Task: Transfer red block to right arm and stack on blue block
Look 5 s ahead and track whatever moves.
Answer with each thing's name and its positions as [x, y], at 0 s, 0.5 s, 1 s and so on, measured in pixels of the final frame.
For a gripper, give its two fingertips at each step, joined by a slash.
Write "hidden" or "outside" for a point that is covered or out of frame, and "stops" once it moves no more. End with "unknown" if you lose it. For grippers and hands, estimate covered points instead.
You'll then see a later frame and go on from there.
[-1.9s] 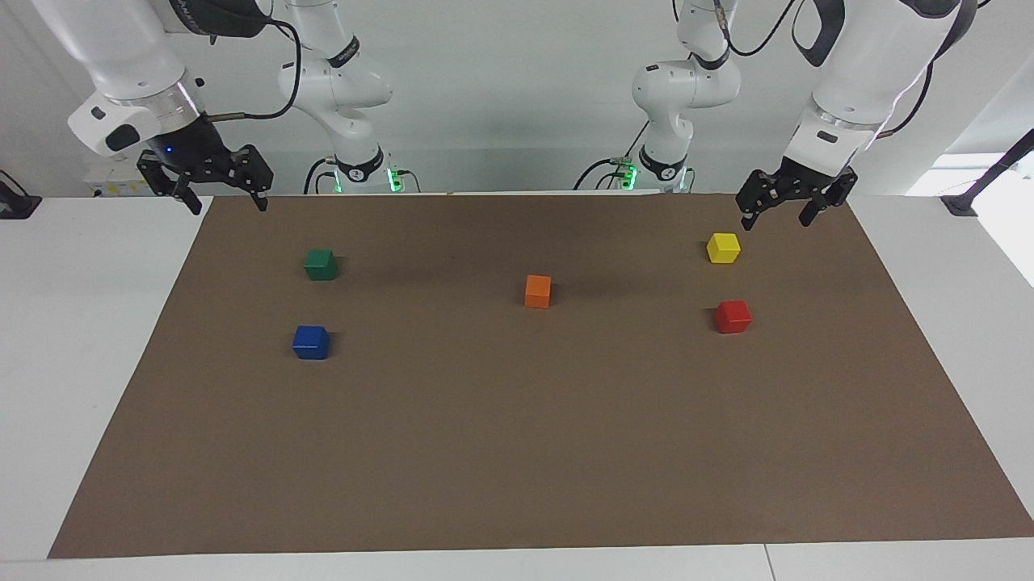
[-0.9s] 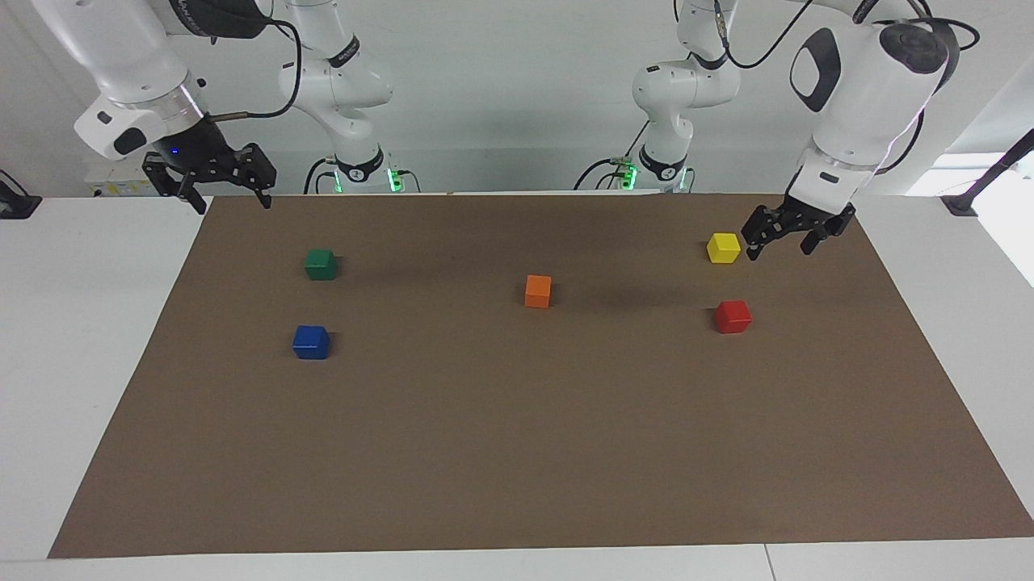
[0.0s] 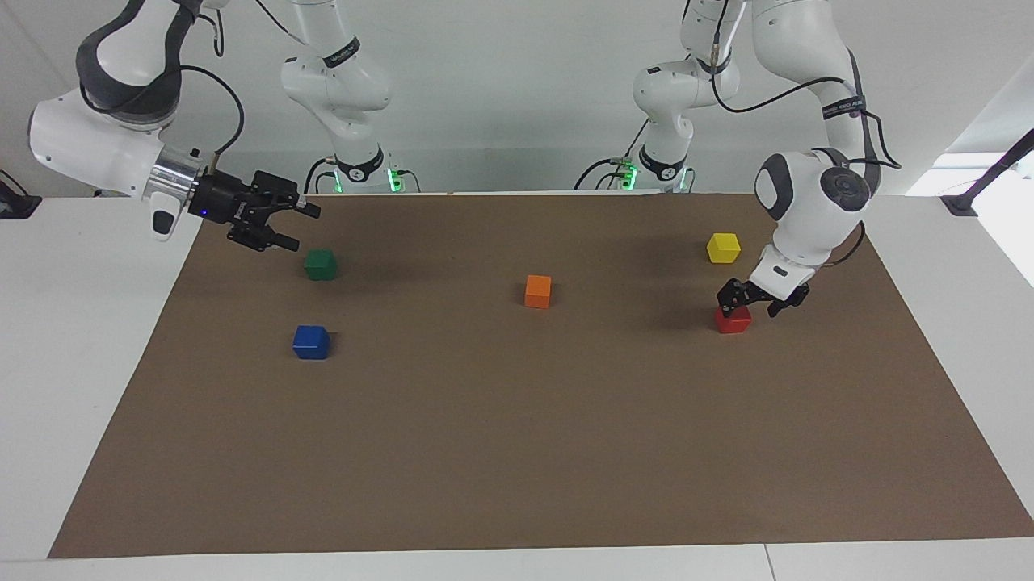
red block: [734, 316] [734, 316] [731, 310] [697, 263] [597, 194] [523, 163] [501, 168] [498, 174] [501, 176] [505, 179] [462, 177]
robot's left gripper: [727, 316]/[770, 314] [714, 316]/[755, 314] [718, 316]/[740, 313] [696, 265]/[714, 254] [589, 185]/[597, 167] [514, 179]/[508, 155] [508, 189]/[497, 165] [497, 190]/[487, 168] [501, 193]/[491, 171] [511, 191]/[496, 152] [577, 169]/[556, 134]
robot's right gripper: [301, 245]/[320, 214] [350, 235]/[346, 199] [388, 195]/[360, 155] [418, 182]/[373, 155] [472, 184]/[426, 162] [502, 199]/[460, 179] [521, 193]/[479, 173] [530, 190]/[493, 172] [526, 188]/[503, 176] [531, 190]/[510, 177] [491, 193]/[476, 176]

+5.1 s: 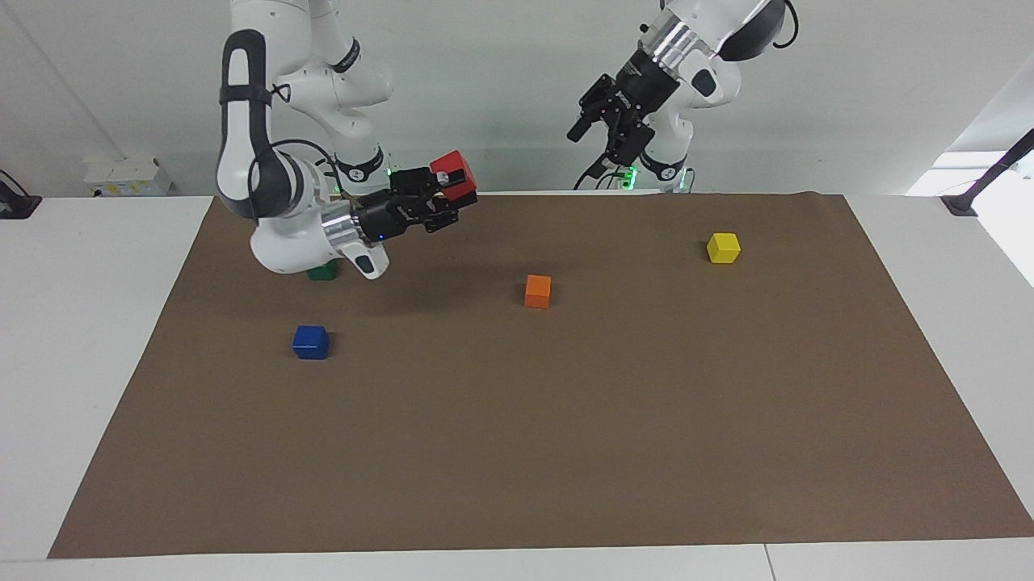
red block: [452, 176] [397, 172] [333, 202] [308, 262] [303, 307] [305, 325] stops
robot's left gripper: [592, 175]/[572, 141] [666, 208]/[661, 179] [702, 228]/[732, 210] [721, 251]/[764, 238] [720, 253]/[765, 242] [729, 248]/[777, 240] [754, 237]/[808, 235] [750, 236]/[806, 236] [748, 229]/[803, 230] stops
robot's right gripper: [477, 193]/[466, 175] [410, 198]/[416, 177] [328, 227]/[352, 216] [286, 282]/[318, 279] [290, 324]/[320, 322] [292, 342]/[321, 340] [292, 348]/[321, 347] [286, 350]/[314, 350] [287, 350]/[316, 350] [276, 347]/[323, 347] [234, 302]/[291, 298]

